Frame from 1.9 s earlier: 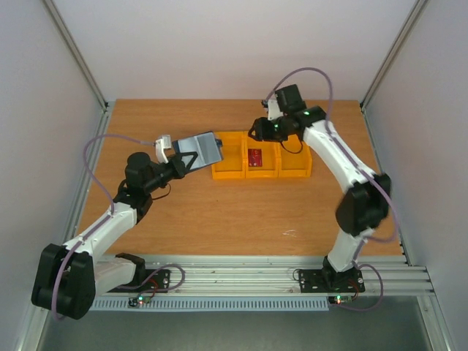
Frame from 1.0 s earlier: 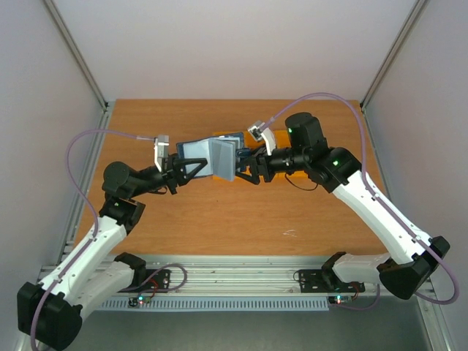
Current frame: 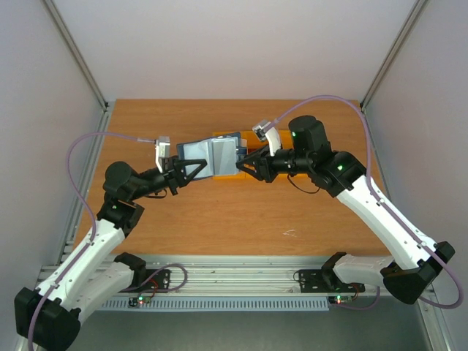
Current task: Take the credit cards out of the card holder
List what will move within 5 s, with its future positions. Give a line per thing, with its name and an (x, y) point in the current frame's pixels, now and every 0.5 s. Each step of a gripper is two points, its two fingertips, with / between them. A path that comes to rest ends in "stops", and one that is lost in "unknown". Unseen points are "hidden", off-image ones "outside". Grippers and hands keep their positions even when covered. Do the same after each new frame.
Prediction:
blue card holder with clear sleeves: (210, 156) (208, 156) (206, 155) (207, 155) (208, 155) (208, 156) (207, 156) (208, 156) (206, 155) (220, 162) (215, 162)
black VIP card: hidden hidden hidden (223, 154) hidden hidden hidden (224, 154) (220, 154) (235, 160) (229, 159)
robot's left gripper: (205, 161)/(205, 161) (205, 161)/(205, 161) (205, 161)/(205, 161) (204, 161)/(204, 161) (204, 161)/(204, 161) (204, 162)/(204, 162) (204, 162)/(204, 162) (205, 162)/(205, 162) (203, 159)/(204, 160) (203, 154)/(206, 173) (206, 157)/(209, 170)
robot's right gripper: (237, 167)/(241, 160) (233, 165)/(237, 157) (221, 169)/(229, 153) (222, 176)/(232, 149) (237, 174)/(244, 146) (238, 170)/(246, 147) (231, 169)/(239, 147) (213, 175)/(218, 150) (211, 159)/(212, 157) (229, 165)/(229, 163) (222, 165)/(222, 163)

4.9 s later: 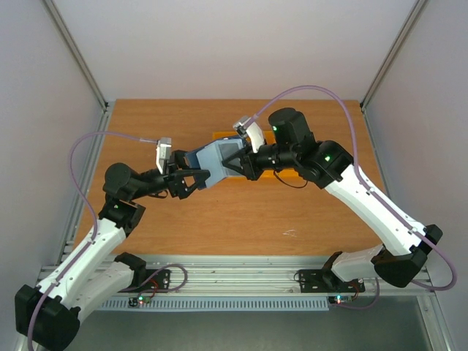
blue card holder with clear sleeves: (216, 161) (211, 164) (209, 159) (208, 158) (208, 158) (208, 157) (208, 157) (206, 158) (221, 156) (222, 156) (217, 157)
blue credit card: hidden hidden hidden hidden hidden hidden (207, 162) (209, 162) (213, 152) stops
black VIP card: (231, 159) (224, 161) (222, 153) (222, 153) (222, 153) (217, 157) hidden hidden hidden hidden hidden
robot's left gripper: (206, 156)/(209, 173) (207, 161)/(207, 161) (205, 158)/(205, 158) (205, 159)/(205, 159) (205, 159)/(205, 159) (205, 158)/(205, 158) (204, 158)/(204, 158) (204, 158)/(204, 158) (203, 158)/(205, 161) (205, 158)/(209, 167) (206, 159)/(210, 172)
robot's right gripper: (224, 164)/(224, 162) (225, 170)/(229, 160) (236, 165)/(242, 150) (226, 161)/(235, 149) (227, 162)/(234, 152) (216, 168)/(219, 160) (208, 168)/(215, 157) (223, 160)/(227, 156) (223, 159)/(223, 159) (225, 158)/(225, 158) (219, 159)/(219, 159)

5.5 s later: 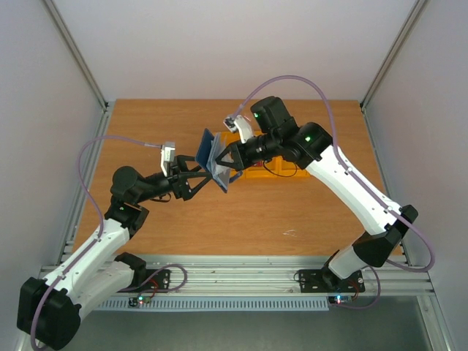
blue card holder with clear sleeves: (215, 161) (209, 163) (214, 160) (211, 157) (211, 151) (213, 153) (219, 165) (221, 170) (212, 161) (218, 168) (220, 172)
blue credit card: (212, 152) (204, 152) (200, 155) (200, 153) (198, 147) (198, 151) (205, 166) (208, 174) (203, 167) (207, 174) (209, 179)
robot's left gripper: (207, 160)/(211, 175) (203, 158)/(211, 169) (204, 160)/(205, 160) (202, 158)/(202, 158) (200, 152)/(201, 152) (200, 149)/(201, 151) (206, 159)/(207, 167) (209, 170)/(209, 171) (202, 160)/(203, 160) (208, 168)/(208, 169) (209, 175)/(209, 175)
robot's right gripper: (217, 162)/(217, 162) (209, 164)/(209, 164) (211, 165)/(211, 165) (235, 177)/(254, 160) (217, 171)/(231, 153) (221, 158)/(221, 157) (233, 168)/(233, 167) (236, 174)/(236, 172) (253, 159)/(258, 152) (217, 187)/(219, 178) (224, 182)/(226, 175)

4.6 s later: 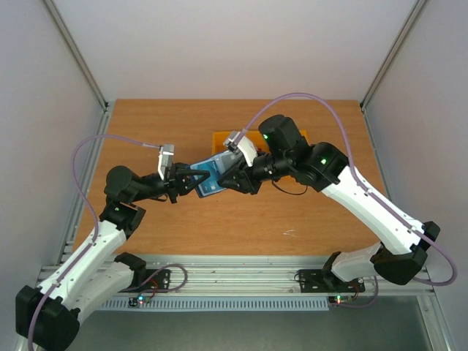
robot's right gripper: (220, 184)/(222, 177) (220, 180)/(222, 175) (216, 175)/(216, 175) (218, 177)/(218, 177) (215, 175)/(215, 175) (217, 174)/(217, 174) (223, 176)/(223, 176) (219, 174)/(219, 174) (223, 175)/(223, 175) (223, 175)/(224, 173) (226, 173)/(227, 171)

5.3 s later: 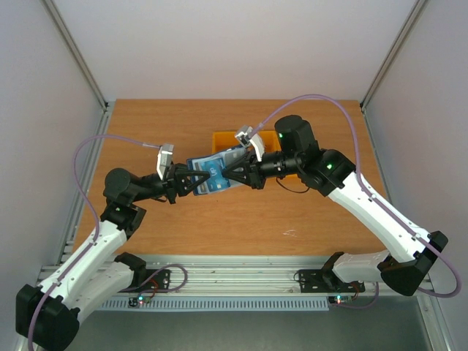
blue card holder with clear sleeves: (219, 170) (220, 171) (222, 171) (223, 169) (220, 163) (214, 159) (209, 159) (204, 159) (205, 160) (208, 160) (211, 158)
blue credit card: (216, 175) (216, 175) (219, 174) (223, 174) (247, 162) (272, 152) (280, 152) (287, 152) (288, 158) (290, 159) hidden
black VIP card: (206, 177) (207, 176) (209, 175) (210, 175) (209, 169) (206, 165) (203, 165) (199, 165) (199, 165) (202, 165) (205, 163)
robot's left gripper: (209, 173)/(209, 173) (208, 172)/(208, 172) (209, 171)/(209, 174) (209, 173)/(209, 174) (209, 173)/(209, 174) (201, 167)/(202, 167) (199, 169)/(200, 169) (198, 164)/(198, 164) (198, 163)/(198, 163) (200, 164)/(201, 164) (205, 163)/(205, 163)
robot's right gripper: (224, 174)/(224, 172) (223, 172)/(223, 172) (227, 171)/(227, 171) (231, 173)/(231, 172) (236, 172)/(236, 172) (292, 148)/(292, 148) (301, 139)/(301, 139) (291, 148)/(291, 148) (289, 154)/(293, 153) (276, 129)/(286, 123) (219, 179)/(227, 159)

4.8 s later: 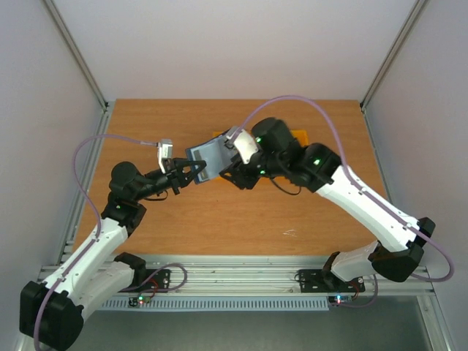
blue card holder with clear sleeves: (211, 157) (211, 158) (212, 155) (223, 155) (221, 159) (220, 160) (207, 155) (213, 148) (214, 150) (216, 154) (217, 159)
black VIP card: (205, 162) (205, 163) (207, 161) (216, 160) (214, 161) (212, 161) (202, 156) (205, 150) (206, 152) (209, 157) (211, 163)
robot's left gripper: (204, 162)/(204, 162) (204, 163)/(204, 163) (203, 161)/(203, 161) (205, 165)/(206, 168) (204, 163)/(207, 170) (205, 166)/(205, 166) (192, 166)/(192, 166) (200, 155)/(200, 156) (201, 158)/(201, 158) (201, 159)/(202, 161) (202, 162)/(202, 162)
robot's right gripper: (223, 175)/(230, 159) (211, 174)/(223, 154) (217, 162)/(217, 162) (227, 163)/(227, 163) (221, 166)/(221, 166) (227, 169)/(228, 166) (230, 171)/(237, 162) (219, 168)/(223, 161) (216, 163)/(217, 160) (213, 161)/(213, 161) (223, 171)/(223, 171)

